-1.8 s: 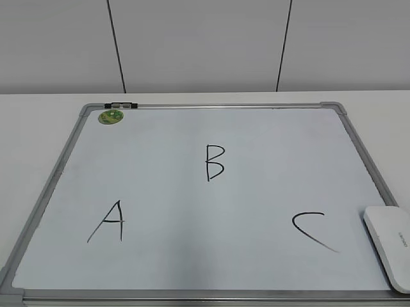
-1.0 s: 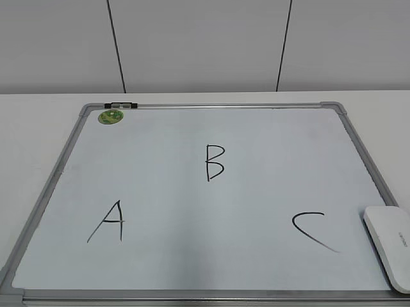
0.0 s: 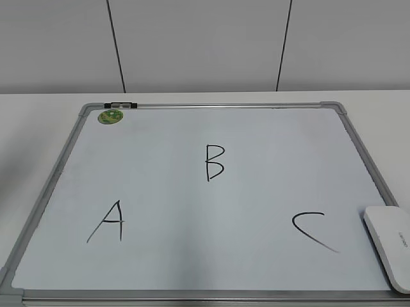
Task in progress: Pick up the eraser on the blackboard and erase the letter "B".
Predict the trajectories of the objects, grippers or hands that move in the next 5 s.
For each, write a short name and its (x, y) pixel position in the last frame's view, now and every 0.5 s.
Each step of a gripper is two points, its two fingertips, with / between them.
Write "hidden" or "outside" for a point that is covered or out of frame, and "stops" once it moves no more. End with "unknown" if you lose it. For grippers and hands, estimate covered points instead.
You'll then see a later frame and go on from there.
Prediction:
robot's left gripper: outside (8, 141)/(39, 141) (42, 158)/(64, 158) (51, 155)/(70, 153) (48, 157)/(67, 154) (52, 162)/(67, 160) (61, 162)/(63, 162) stops
robot's right gripper: outside outside outside outside outside outside outside outside outside outside (395, 248)/outside

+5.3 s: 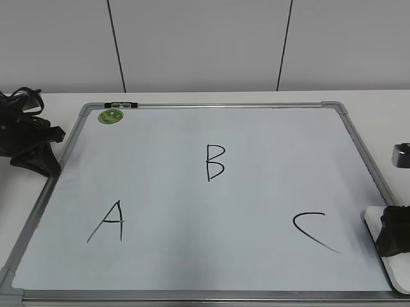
white eraser: (395, 248) (395, 248) (394, 236) (348, 195) (295, 148) (261, 147) (239, 151) (236, 149) (226, 154) (206, 167) (206, 166)
robot's right gripper: (385, 254)/outside (383, 258)/outside (382, 247)/outside (364, 200)/(398, 199) (278, 148)/(307, 141) (228, 156)/(252, 146) (227, 156)/(249, 145) (226, 155)/(247, 144) (208, 167)/(228, 152) (187, 179)/(207, 162) (192, 176)/(213, 158)

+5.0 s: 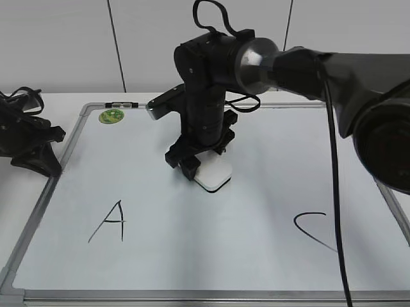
white eraser: (206, 166) (233, 155) (259, 145) (262, 106) (325, 134) (342, 148) (359, 163) (367, 170) stops
robot's left gripper: (63, 163)/(65, 162) (63, 163)/(64, 163) (63, 163)/(64, 162) (63, 163)/(64, 162) (63, 163)/(64, 162) (63, 163)/(64, 162) (62, 163)/(64, 162) (62, 163)/(64, 162) (62, 163)/(65, 162) (47, 135)/(70, 130) outside/(24, 82)
robot's right gripper: (194, 175)/(214, 158) (223, 161)/(244, 147) (248, 153)/(270, 140) (248, 111)/(272, 100) (306, 140)/(334, 131) (358, 172)/(390, 171) (355, 170)/(386, 170) (351, 175)/(381, 175) (352, 150)/(388, 151) (367, 90)/(404, 90) outside

